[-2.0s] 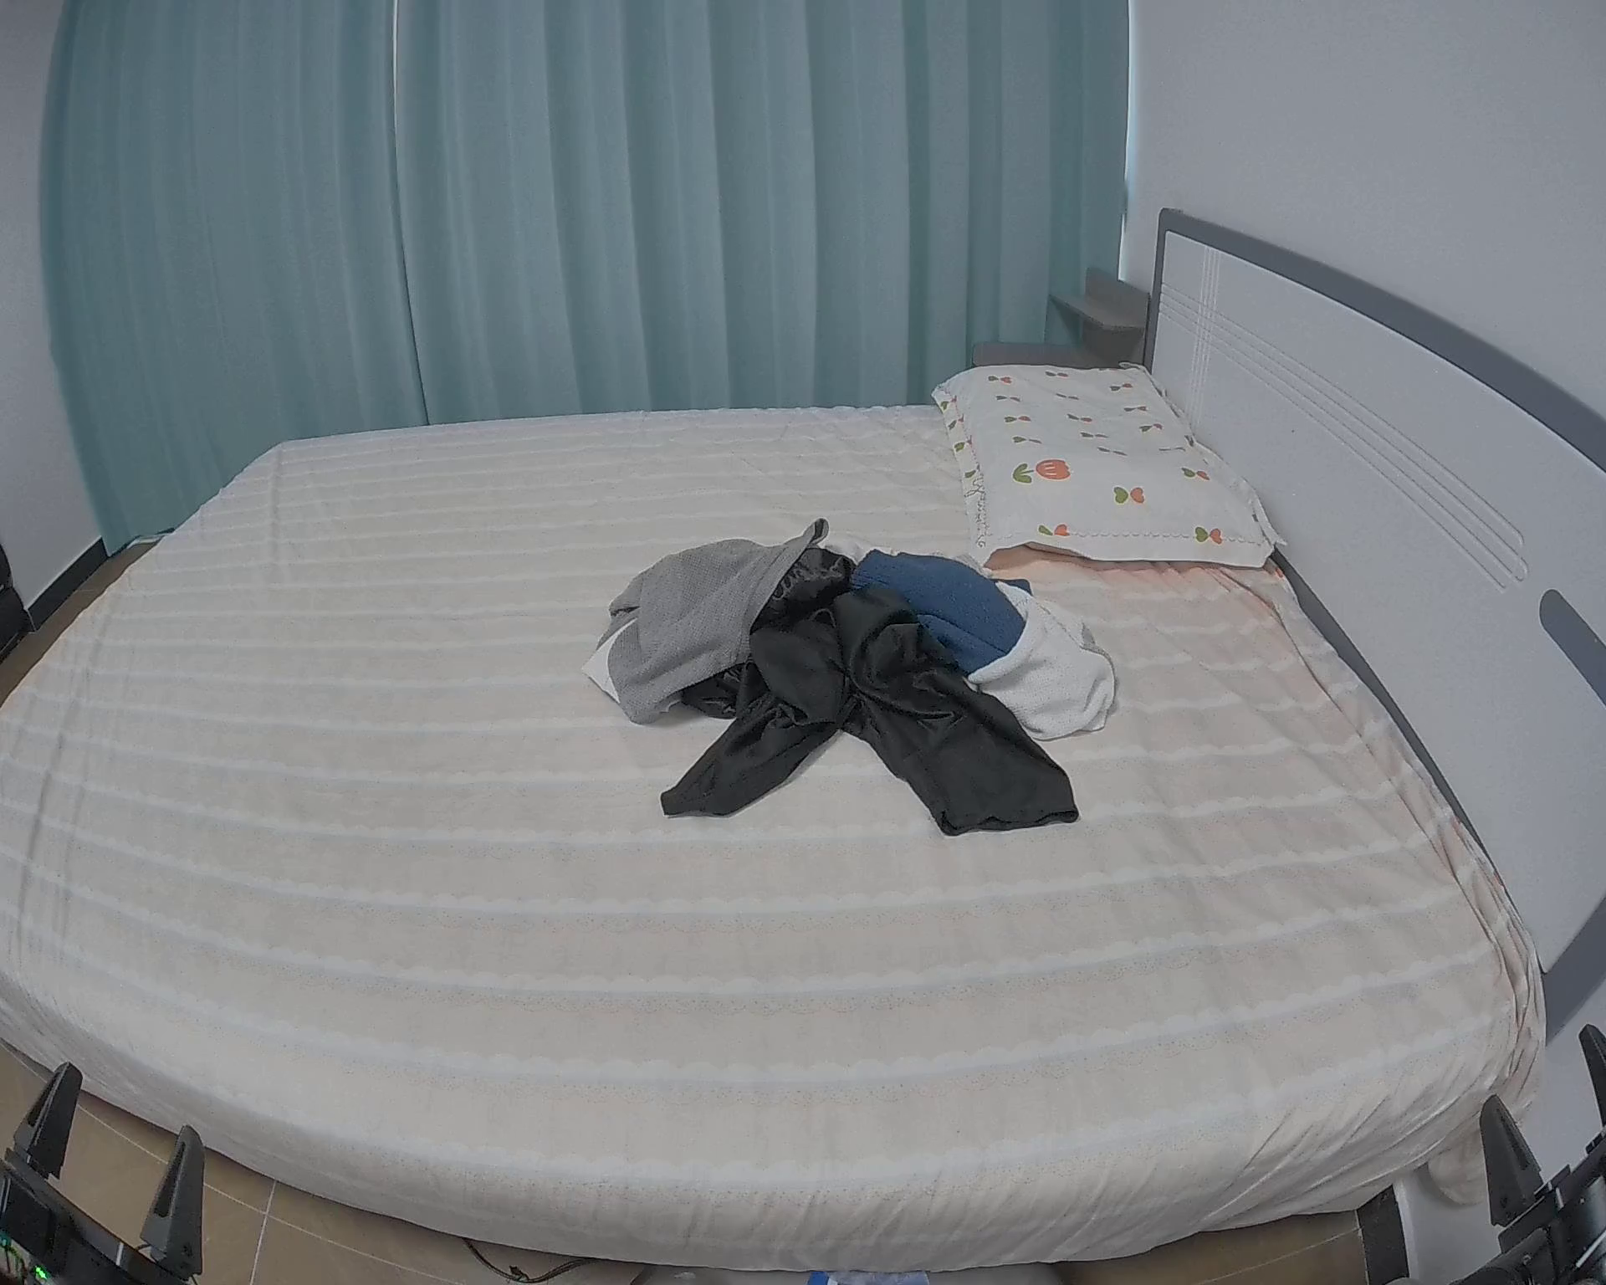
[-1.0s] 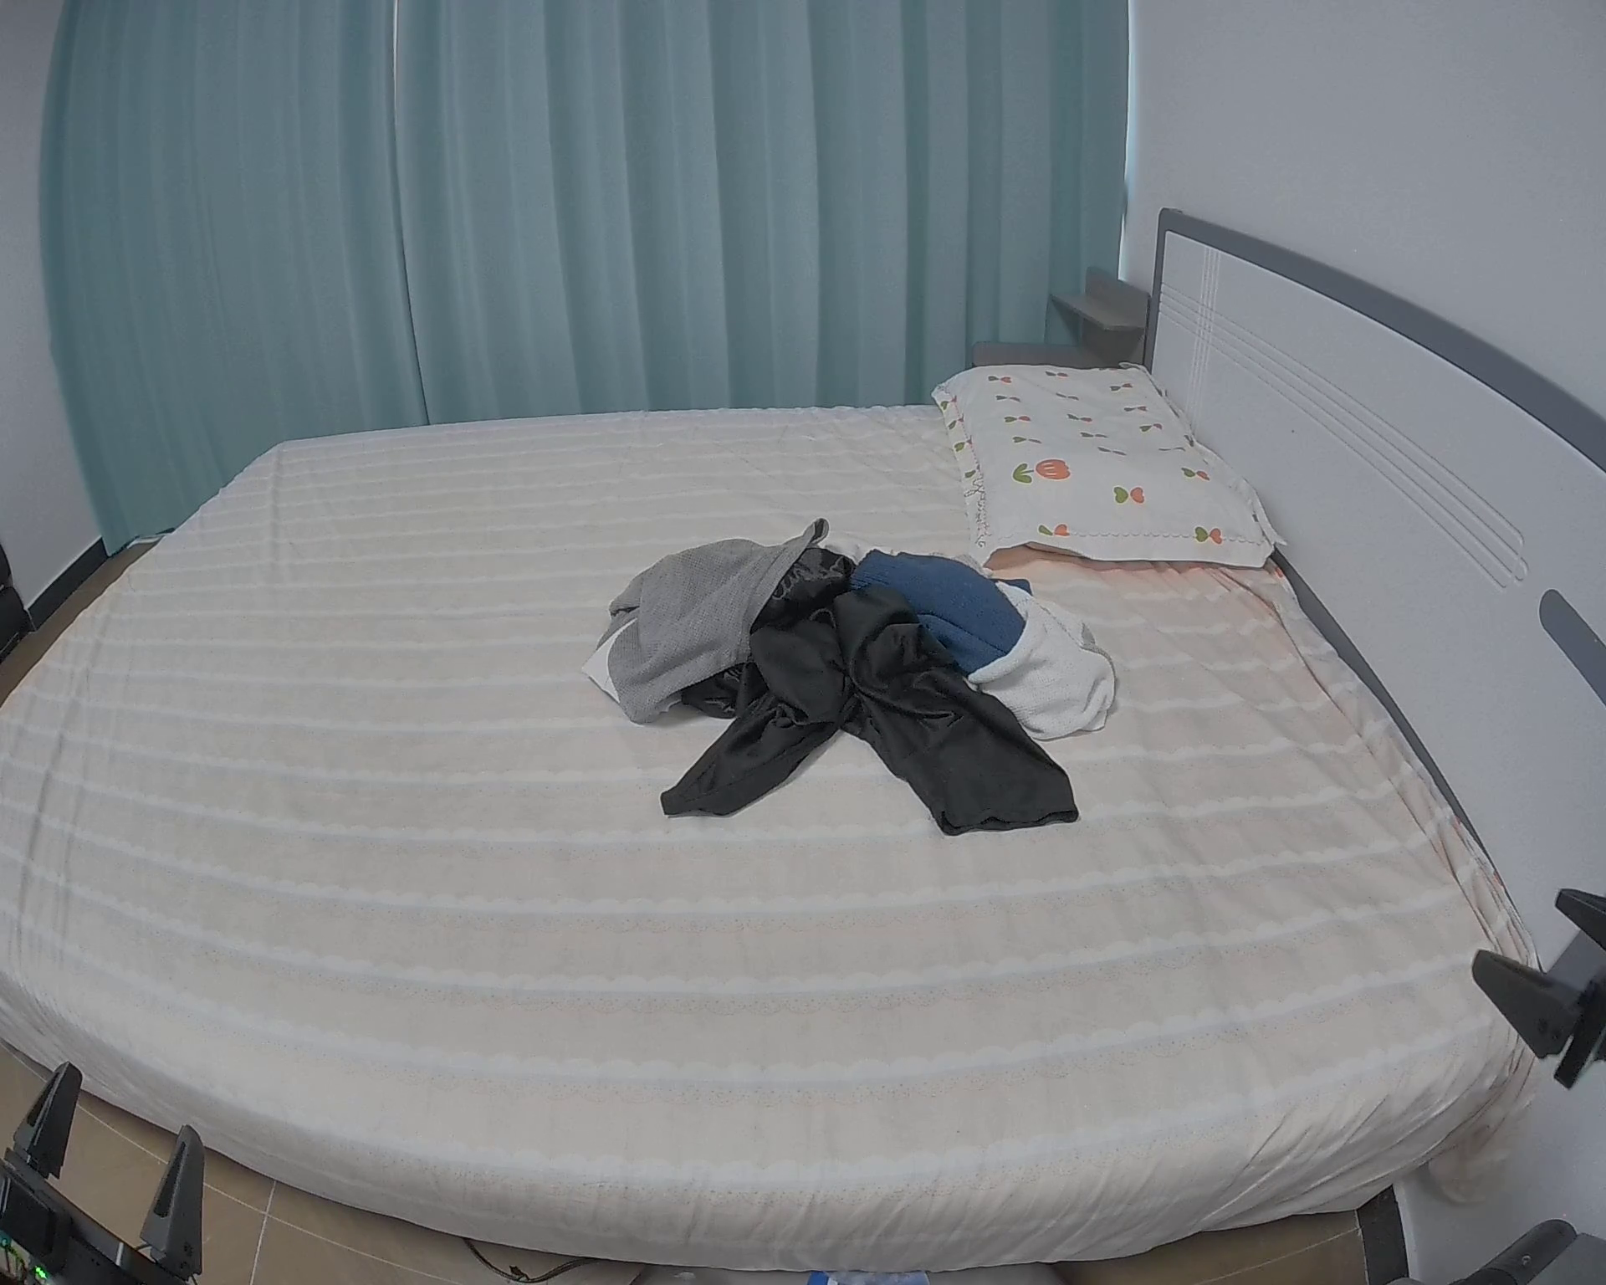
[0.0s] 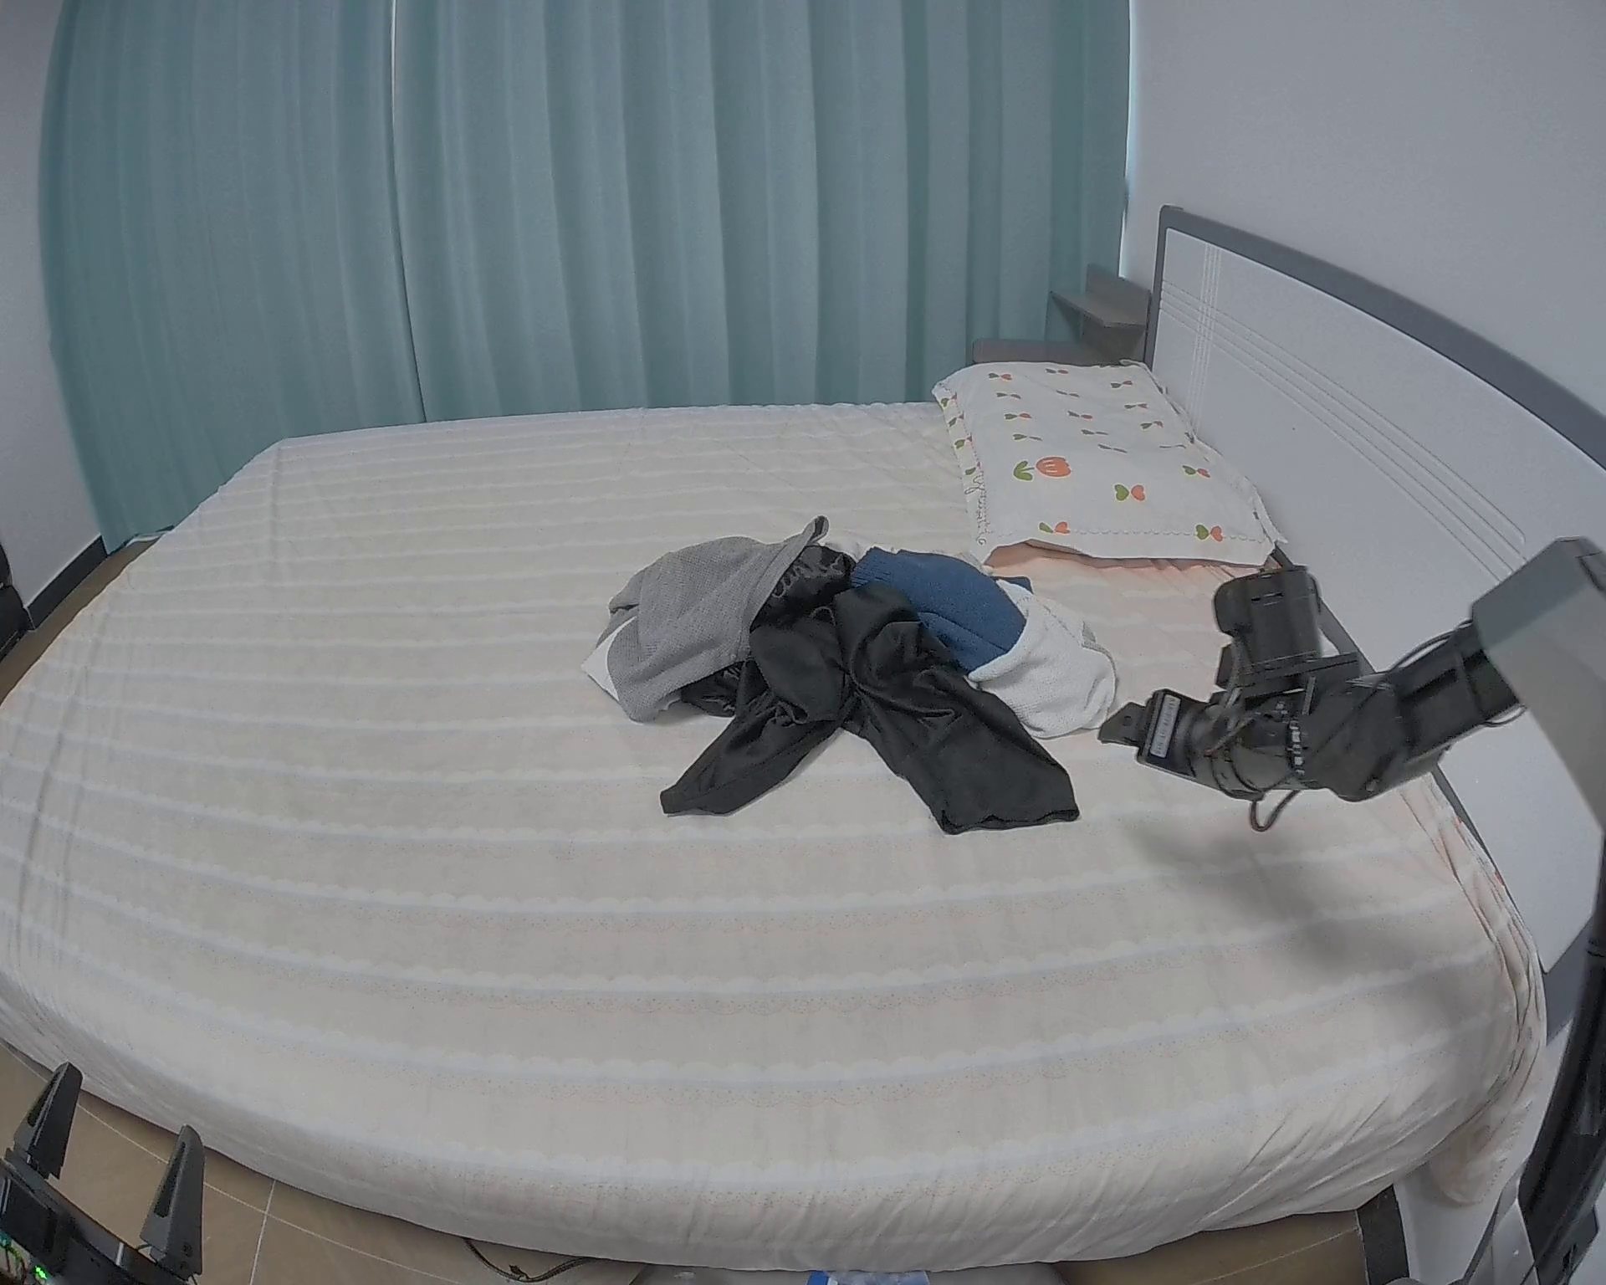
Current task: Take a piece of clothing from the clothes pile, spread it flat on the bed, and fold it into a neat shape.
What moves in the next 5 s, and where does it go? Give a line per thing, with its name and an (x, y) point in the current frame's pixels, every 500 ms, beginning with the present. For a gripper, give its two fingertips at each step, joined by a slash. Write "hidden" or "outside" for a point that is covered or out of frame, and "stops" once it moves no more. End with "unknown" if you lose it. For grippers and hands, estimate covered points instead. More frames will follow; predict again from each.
black shirt: (873, 710) (873, 710) (873, 710) (873, 711) (873, 712) (878, 733) (966, 758) (981, 761) (979, 758) (979, 758) (984, 733)
robot's left gripper: (79, 1070)/(192, 1132) (79, 1070)/(192, 1132) (79, 1070)/(192, 1132) (79, 1070)/(192, 1132) (78, 1070)/(192, 1132) (79, 1070)/(193, 1133) (69, 1059)/(182, 1125) (135, 999)/(243, 1098) (309, 950)/(425, 1018) (491, 964)/(611, 1019) (627, 924)/(745, 974)
robot's right gripper: (1097, 720)/(1193, 757) (1012, 762)/(1101, 804) (990, 760)/(1076, 799) (1024, 788)/(1030, 791) (1021, 806)/(1026, 811) (1089, 741)/(1093, 747) (1195, 576)/(1196, 585) (1180, 522)/(1182, 532) (1153, 534)/(1155, 543) (1147, 529)/(1150, 538) (1140, 476)/(1142, 486)

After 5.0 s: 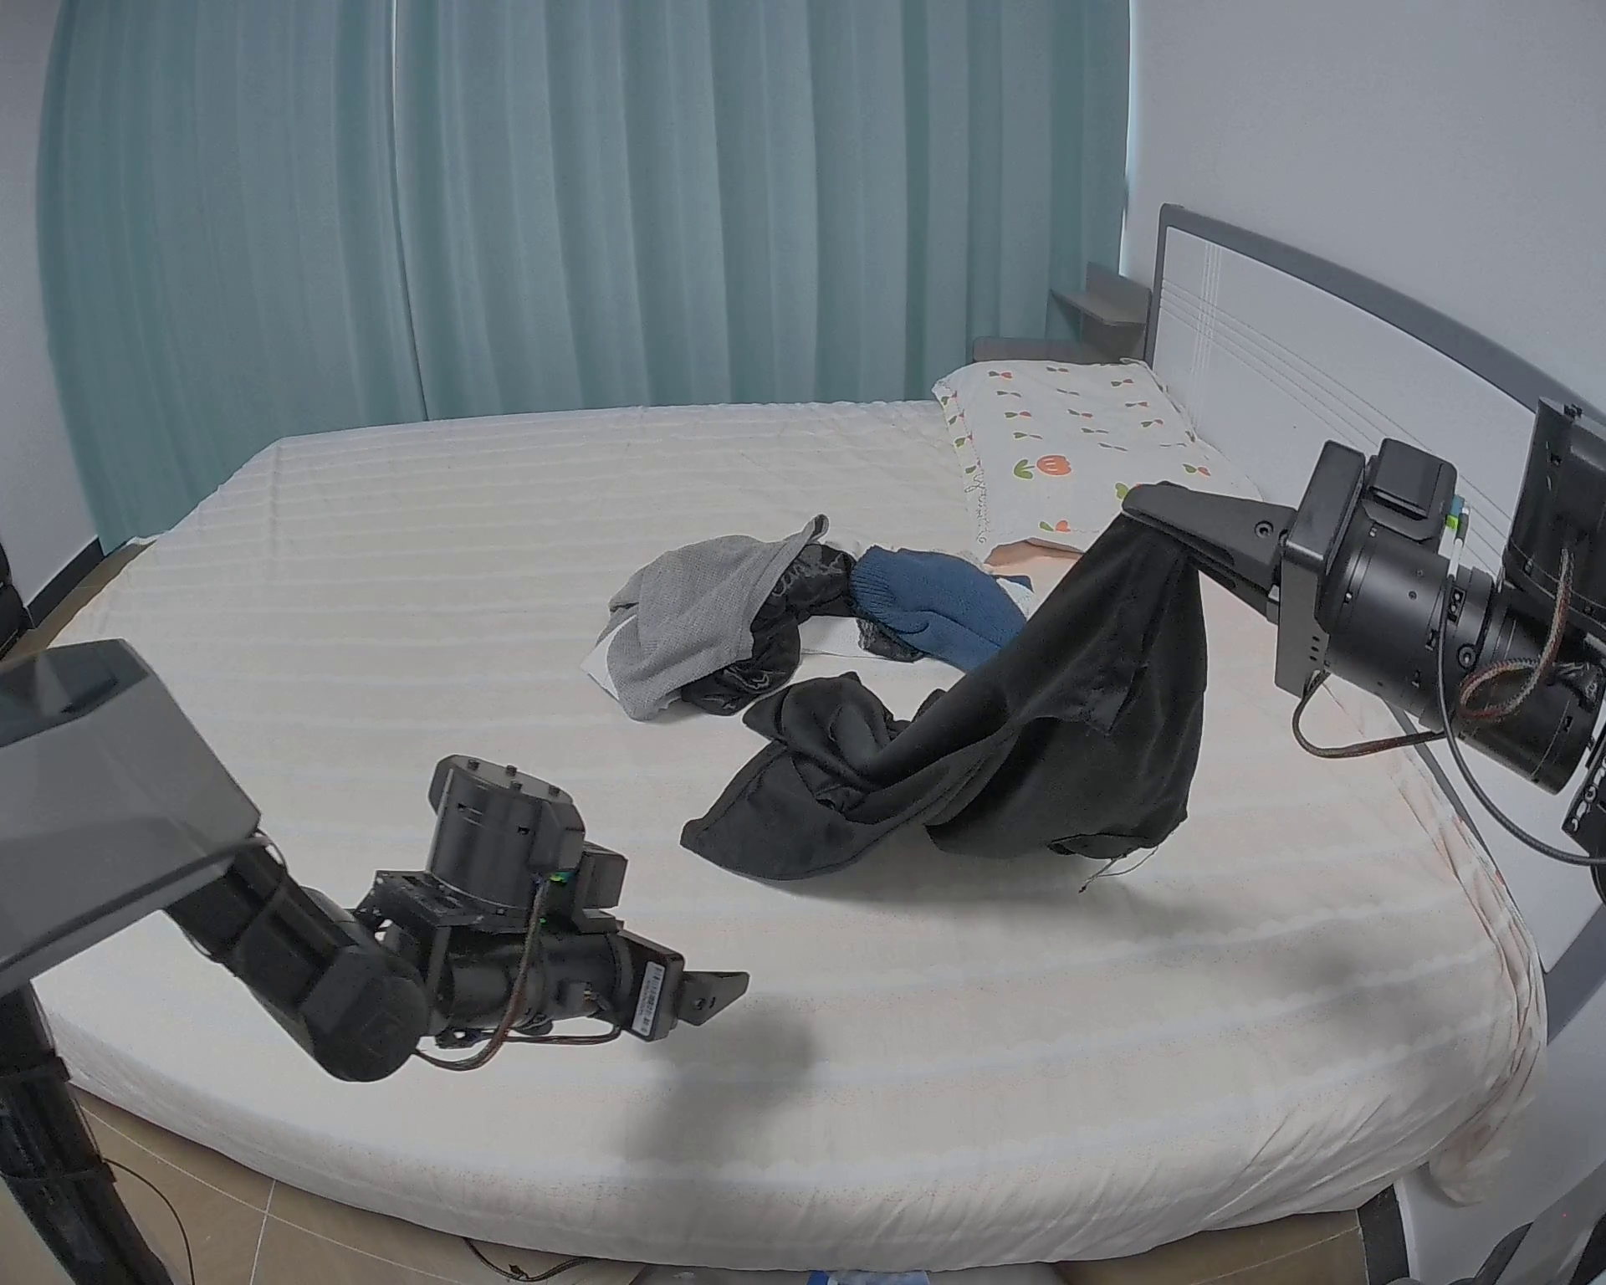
black shirt: (984, 733) (981, 714) (981, 711) (981, 717) (989, 753) (960, 791) (931, 828) (908, 856) (903, 845) (899, 833) (911, 832)
robot's left gripper: (627, 924)/(745, 974) (673, 894)/(786, 935) (708, 848)/(818, 880) (752, 847)/(769, 851) (748, 789)/(756, 789) (681, 596)/(690, 592) (681, 733)/(688, 728) (688, 875)/(695, 870) (667, 885)/(673, 880) (645, 858)/(650, 852) (622, 829)/(628, 823)
robot's right gripper: (1140, 476)/(1142, 486) (1127, 440)/(1129, 450) (1131, 429)/(1133, 439) (1138, 445)/(1140, 455) (1124, 495)/(1127, 504) (1190, 332)/(1193, 341) (1112, 573)/(1117, 581) (1076, 697)/(1079, 704) (1067, 733)/(1070, 741) (1077, 730)/(1081, 738) (1098, 683)/(1102, 691)

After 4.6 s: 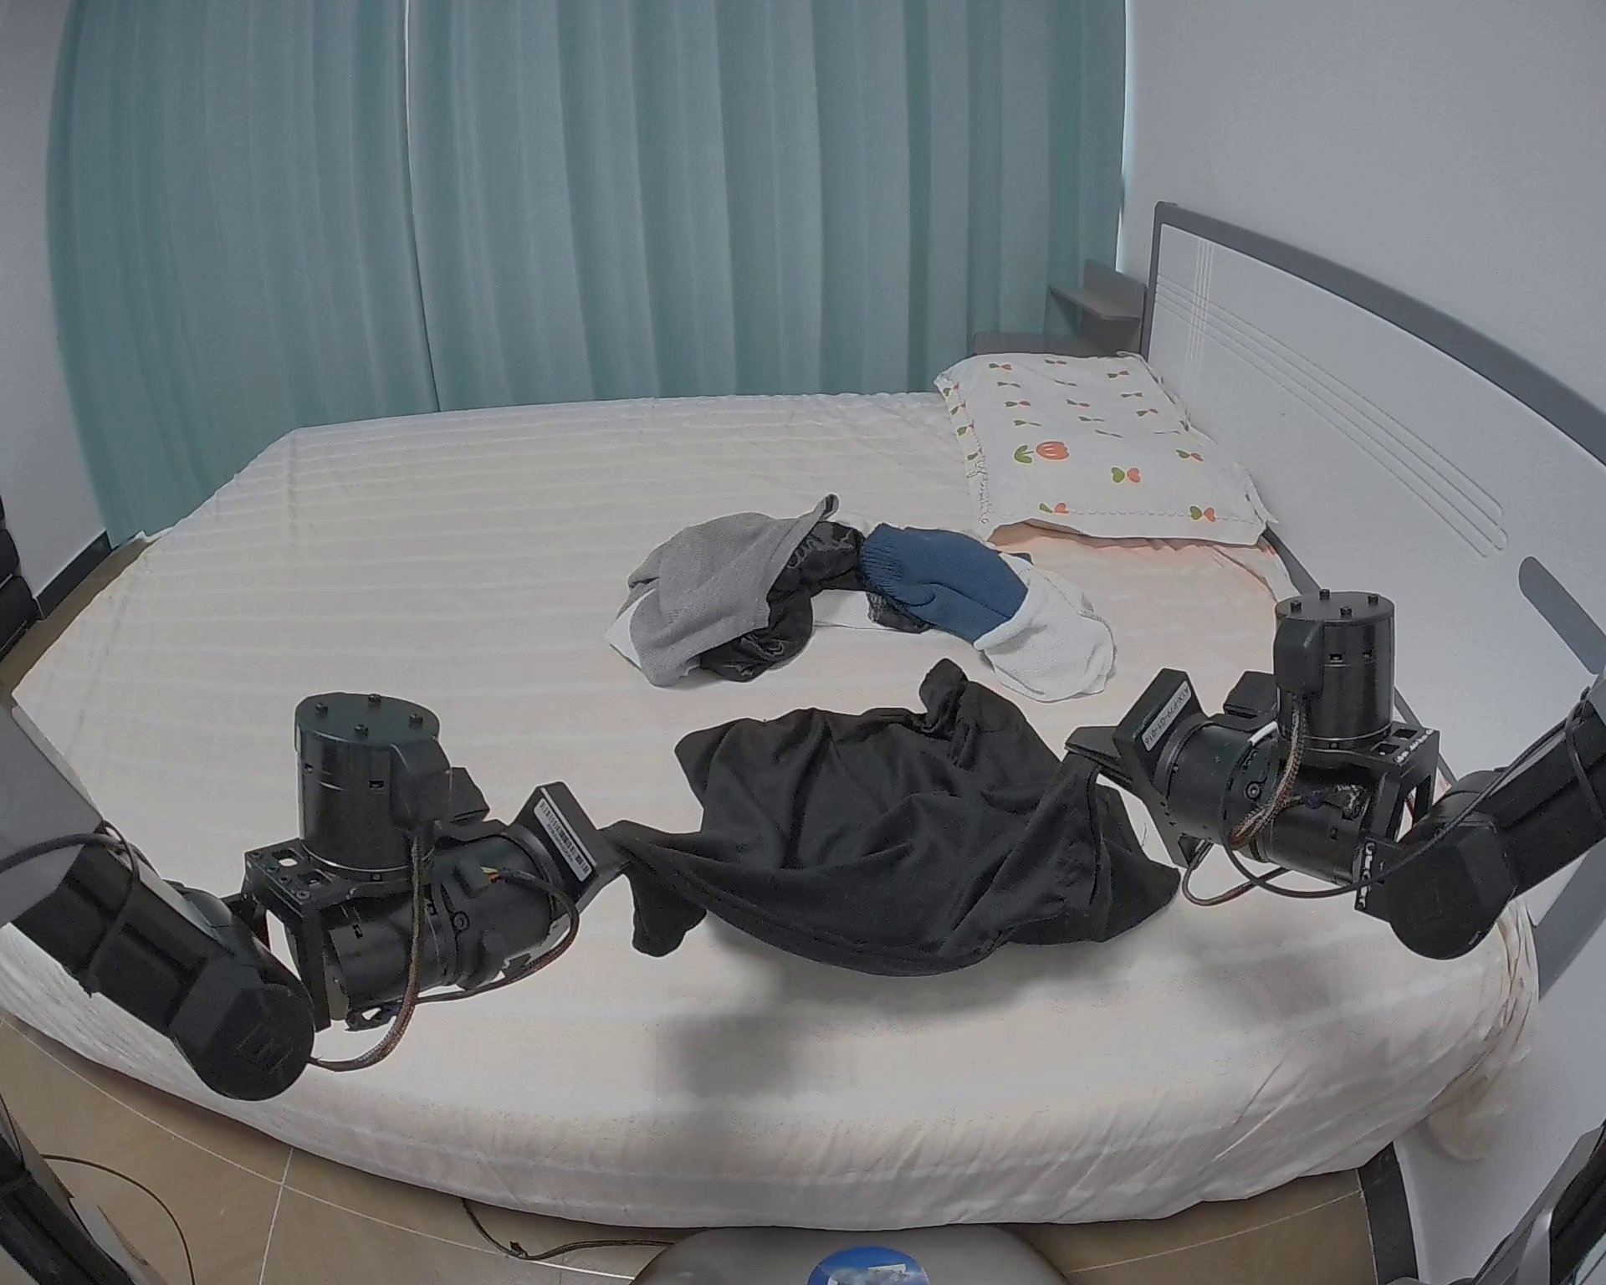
black shirt: (898, 831) (914, 832) (928, 834) (930, 840) (934, 848) (930, 862) (922, 877) (911, 870) (884, 776) (858, 683) (879, 800)
robot's left gripper: (637, 848)/(642, 842) (619, 827)/(624, 820) (603, 823)/(608, 817) (587, 818)/(592, 812) (561, 811)/(565, 804) (556, 816)/(560, 810) (535, 847)/(540, 841) (509, 879)/(514, 873) (409, 664)/(412, 655) (433, 493)/(438, 482) (561, 550)/(566, 542)
robot's right gripper: (1080, 726)/(1084, 733) (1099, 679)/(1103, 687) (1106, 671)/(1110, 679) (1102, 661)/(1106, 669) (1110, 654)/(1114, 662) (1112, 647)/(1116, 655) (1137, 678)/(1141, 686) (1189, 676)/(1192, 684) (1357, 366)/(1359, 378) (1332, 201)/(1336, 213) (1166, 328)/(1170, 337)

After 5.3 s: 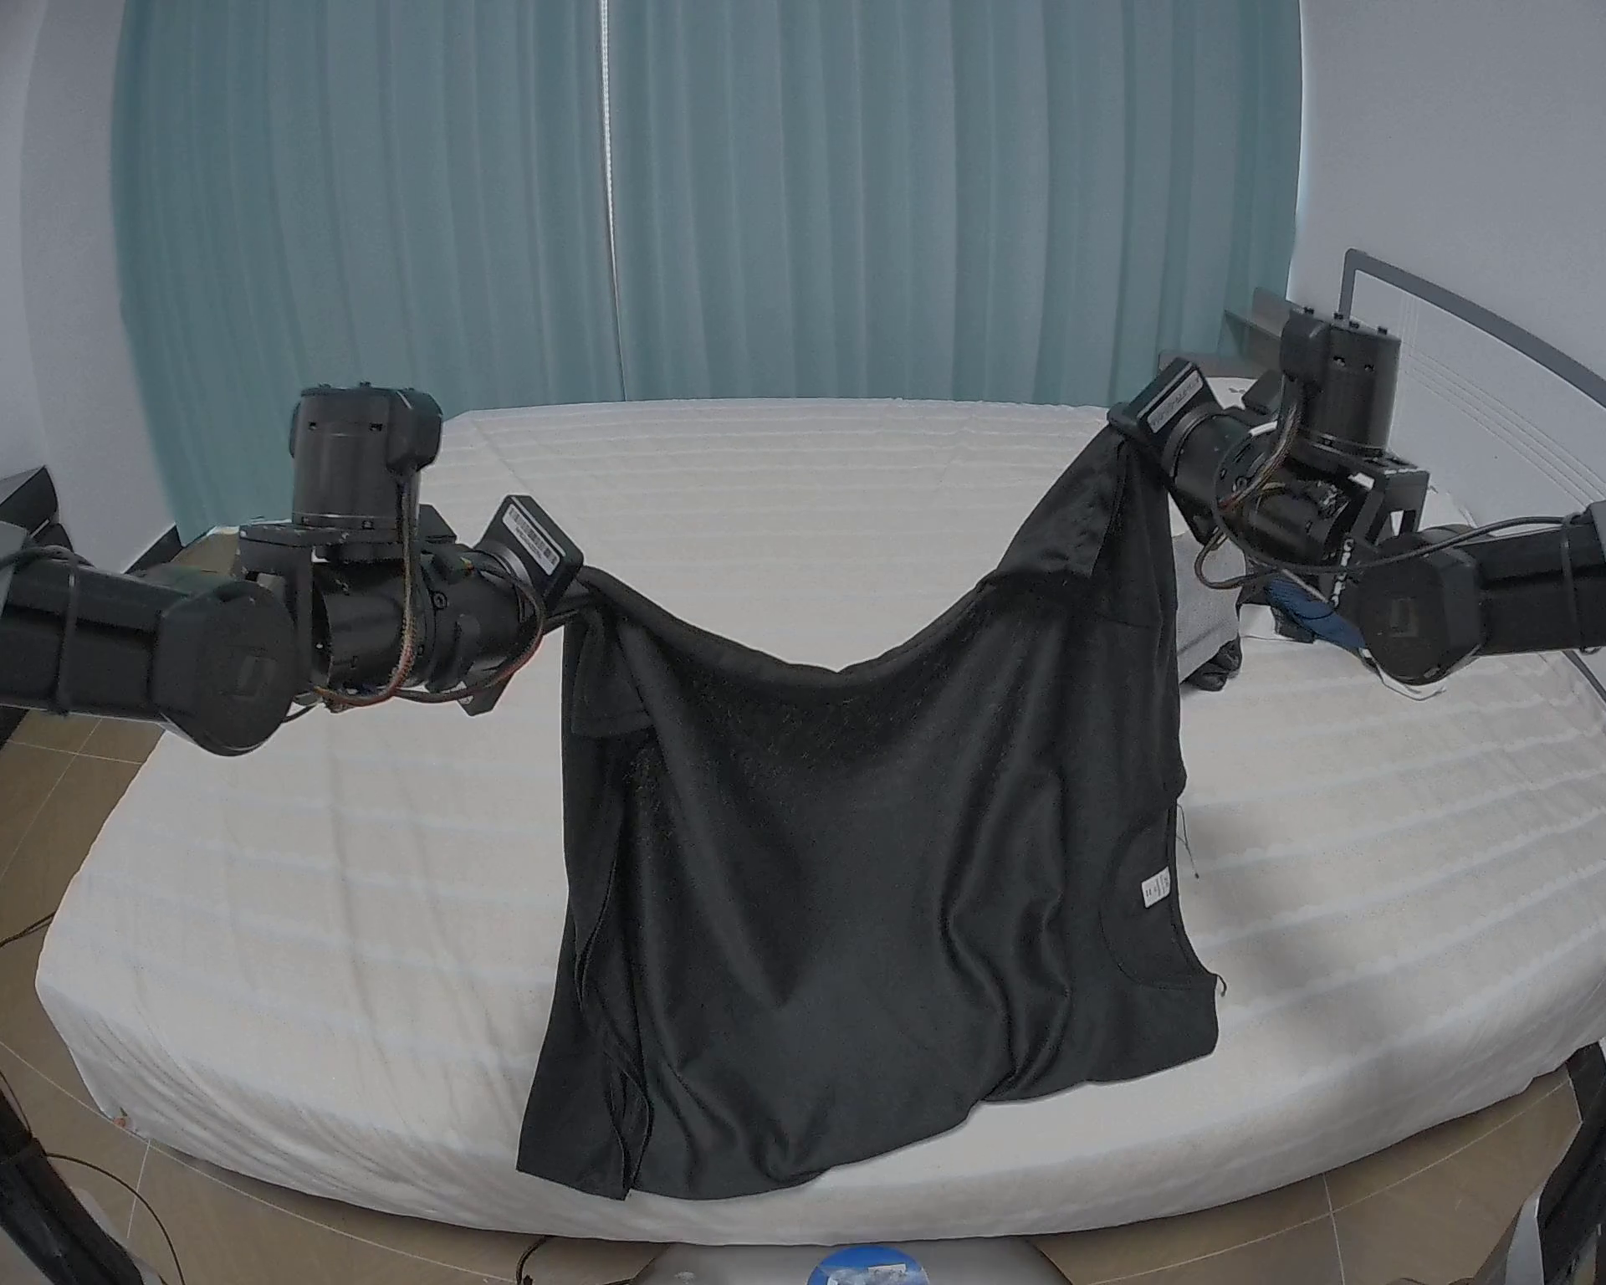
black shirt: (873, 878) (876, 949) (874, 967) (871, 983) (871, 986) (871, 986) (866, 981) (859, 974) (853, 965) (851, 961) (847, 941)
robot's left gripper: (594, 612)/(599, 605) (630, 666)/(635, 661) (633, 692)/(637, 687) (595, 770)/(656, 689) (572, 786)/(631, 706) (601, 820)/(662, 745) (610, 743)/(613, 739) (539, 679)/(542, 675) (546, 684)/(550, 680) (550, 691)/(553, 687) (545, 678)/(549, 674)
robot's right gripper: (1117, 421)/(1121, 428) (1094, 551)/(1099, 557) (1095, 606)/(1100, 612) (1063, 642)/(1126, 712) (1111, 680)/(1157, 765) (1137, 707)/(1178, 796) (1132, 708)/(1174, 796) (1096, 709)/(1156, 778) (1034, 734)/(1107, 780) (1044, 736)/(1106, 775) (1081, 701)/(1084, 704)

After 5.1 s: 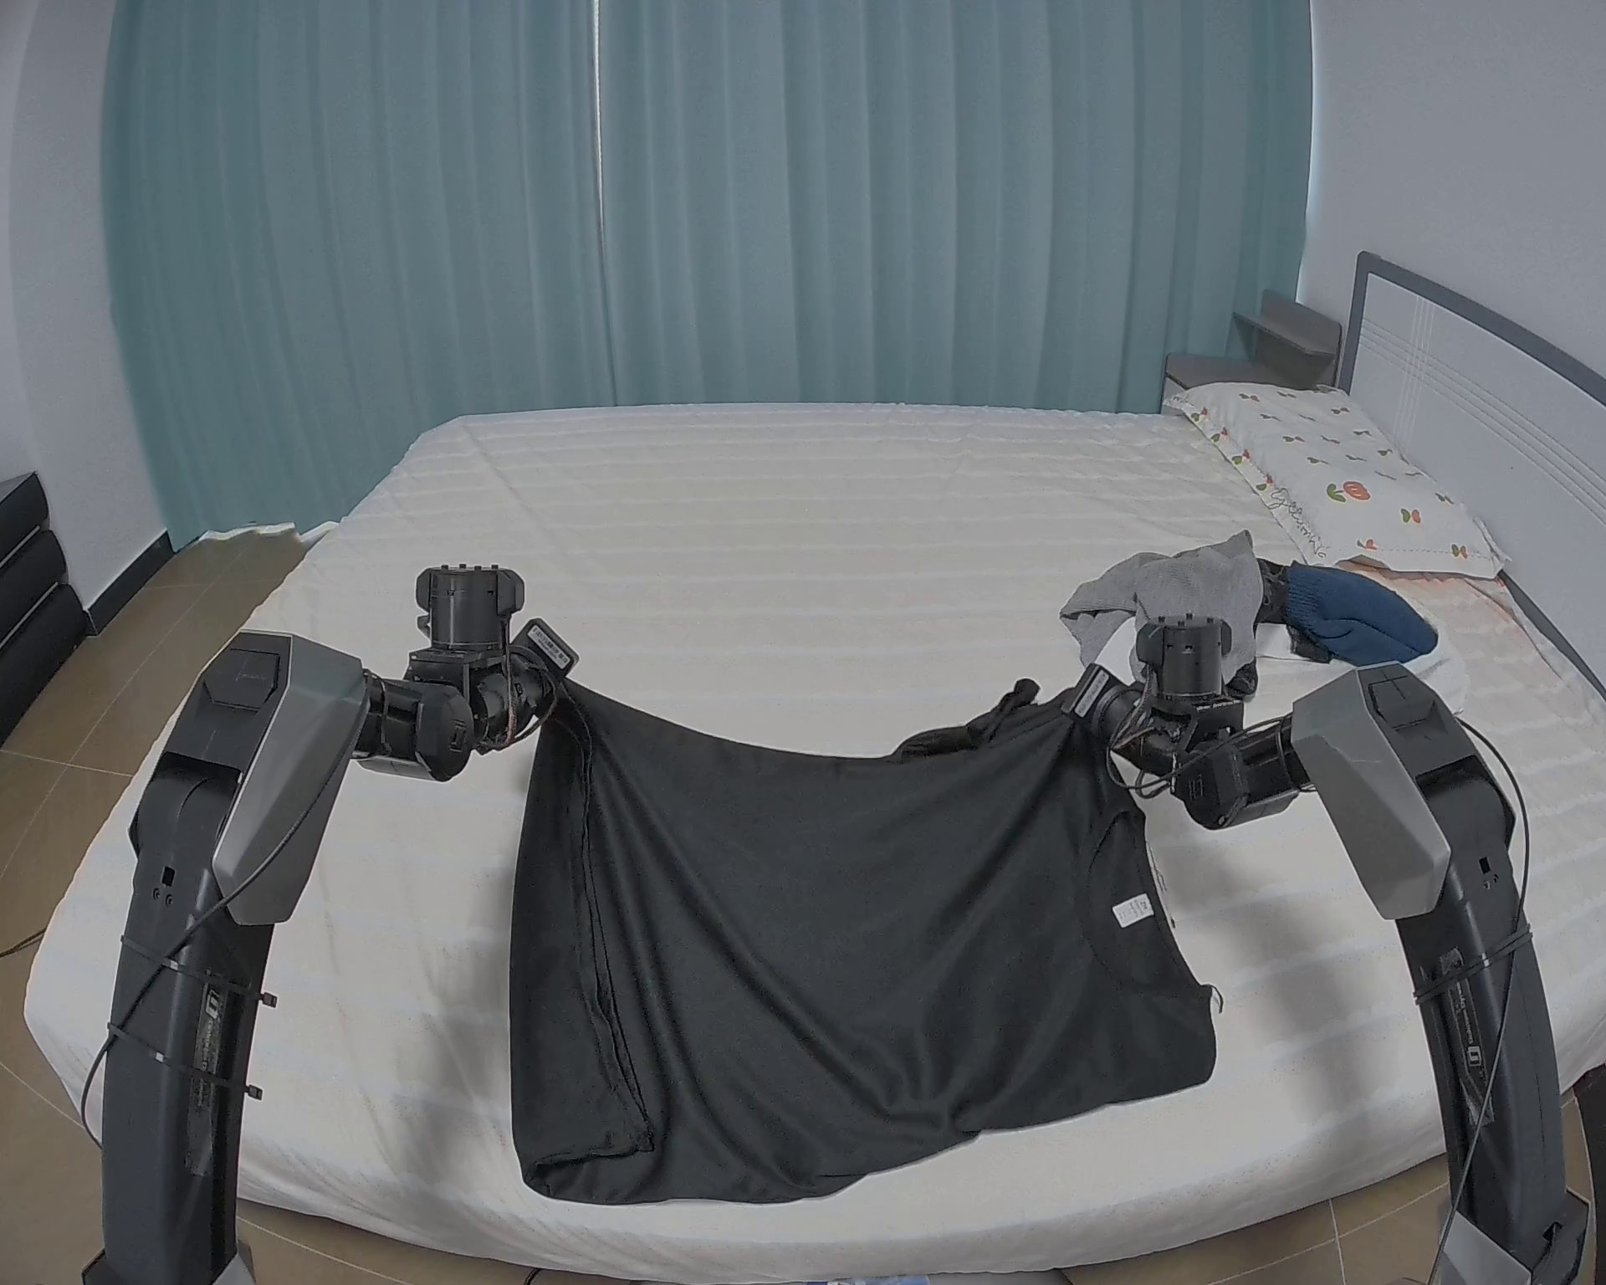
black shirt: (846, 936) (843, 893) (843, 905) (843, 914) (843, 905) (843, 873) stops
robot's left gripper: (544, 669)/(547, 665) (541, 669)/(550, 658) (515, 741)/(576, 670) (499, 829)/(564, 751) (505, 958)/(571, 869) (560, 1044)/(624, 945) (601, 1083)/(679, 995) (586, 1050)/(675, 976) (503, 1008)/(581, 930) (435, 986)/(513, 913) (478, 971)/(555, 901)
robot's right gripper: (1090, 674)/(1093, 676) (1110, 641)/(1113, 644) (1084, 656)/(1149, 708) (1122, 729)/(1188, 787) (1166, 825)/(1227, 894) (1179, 852)/(1236, 927) (1168, 856)/(1225, 932) stops

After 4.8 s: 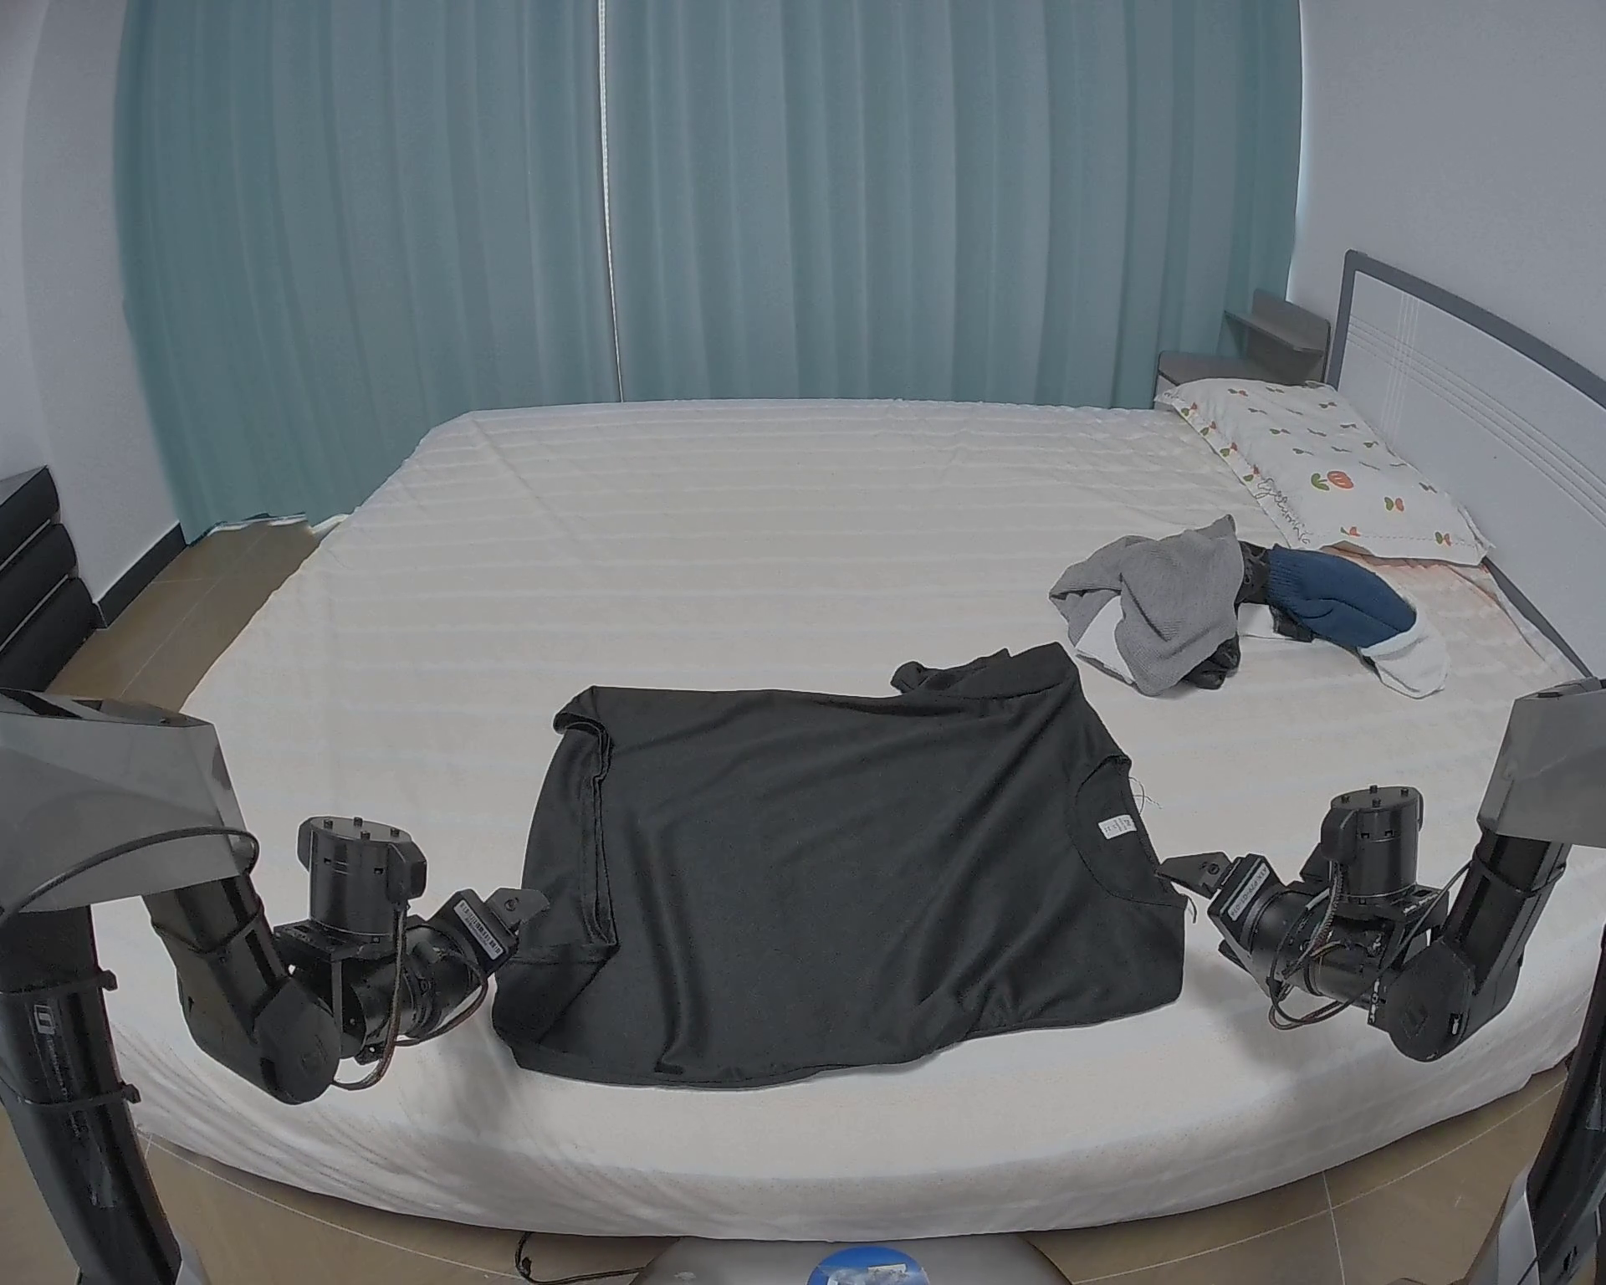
black shirt: (841, 868) (841, 868) (836, 873) (832, 873) (828, 873) (826, 873) (854, 875) (877, 882) (881, 906) (881, 915) (881, 919)
robot's left gripper: (465, 974)/(542, 903) (497, 973)/(550, 927) (451, 1002)/(457, 999) (416, 1031)/(422, 1028) (371, 1034)/(463, 987) (398, 995)/(477, 929) (403, 988)/(477, 917) (409, 982)/(482, 909) (425, 950)/(497, 874) (481, 848)/(550, 772) (541, 776)/(605, 705)

